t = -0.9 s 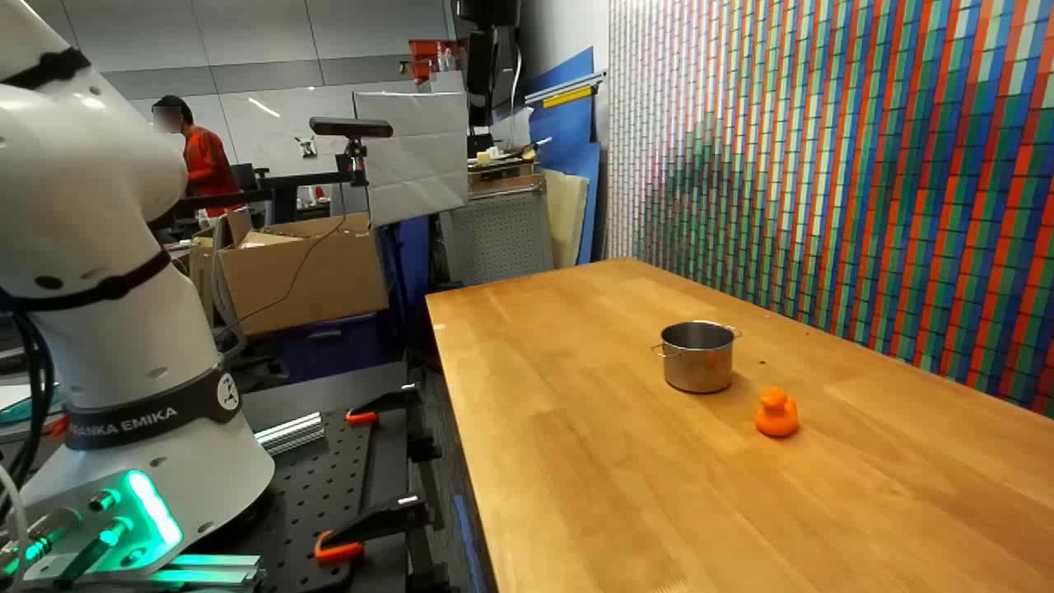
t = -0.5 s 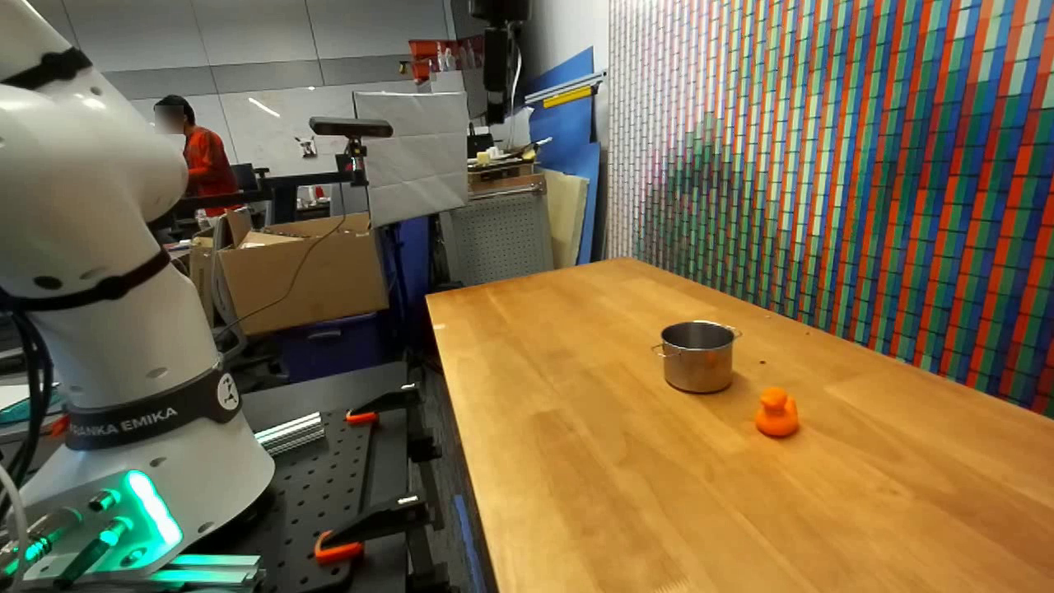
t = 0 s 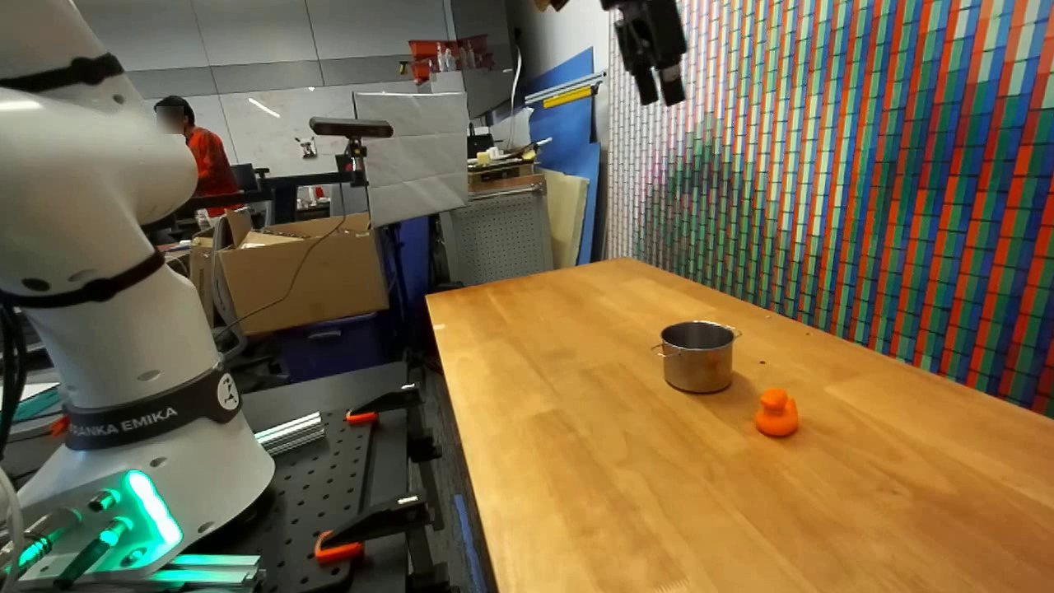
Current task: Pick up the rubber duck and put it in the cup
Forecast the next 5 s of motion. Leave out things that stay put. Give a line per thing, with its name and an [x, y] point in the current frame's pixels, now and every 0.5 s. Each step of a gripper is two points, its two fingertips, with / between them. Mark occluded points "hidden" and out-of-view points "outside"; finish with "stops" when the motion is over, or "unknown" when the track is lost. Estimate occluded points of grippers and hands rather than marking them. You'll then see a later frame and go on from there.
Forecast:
gripper: [680, 102]/[655, 103] [834, 177]/[774, 177] [825, 289]/[765, 272] [812, 371]/[755, 344] [807, 427]/[753, 393] [798, 434]/[766, 414] [808, 416]/[807, 415] [840, 407]/[811, 389] [840, 420]/[801, 384] [785, 422]/[762, 388] [769, 434]/[760, 416]

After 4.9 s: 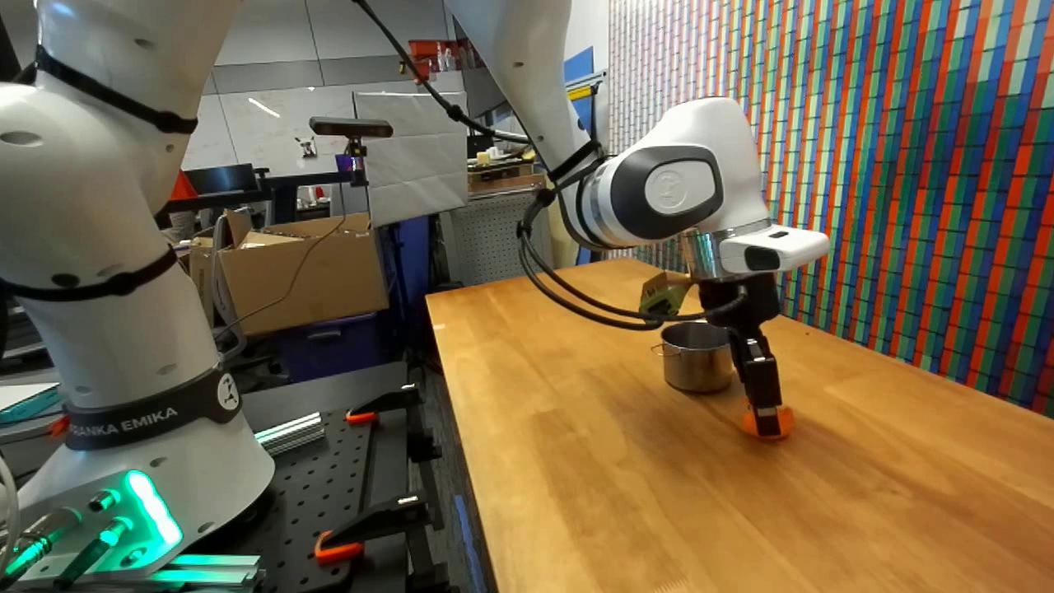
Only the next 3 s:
orange rubber duck: [766, 415] [784, 372] [783, 324] [728, 303] [680, 354] hidden hidden
gripper: [769, 433]/[759, 413] [775, 428]/[768, 412] [796, 324]/[788, 314] [731, 288]/[727, 279] [695, 314]/[688, 296] [738, 283]/[719, 267] [740, 177]/[705, 173]

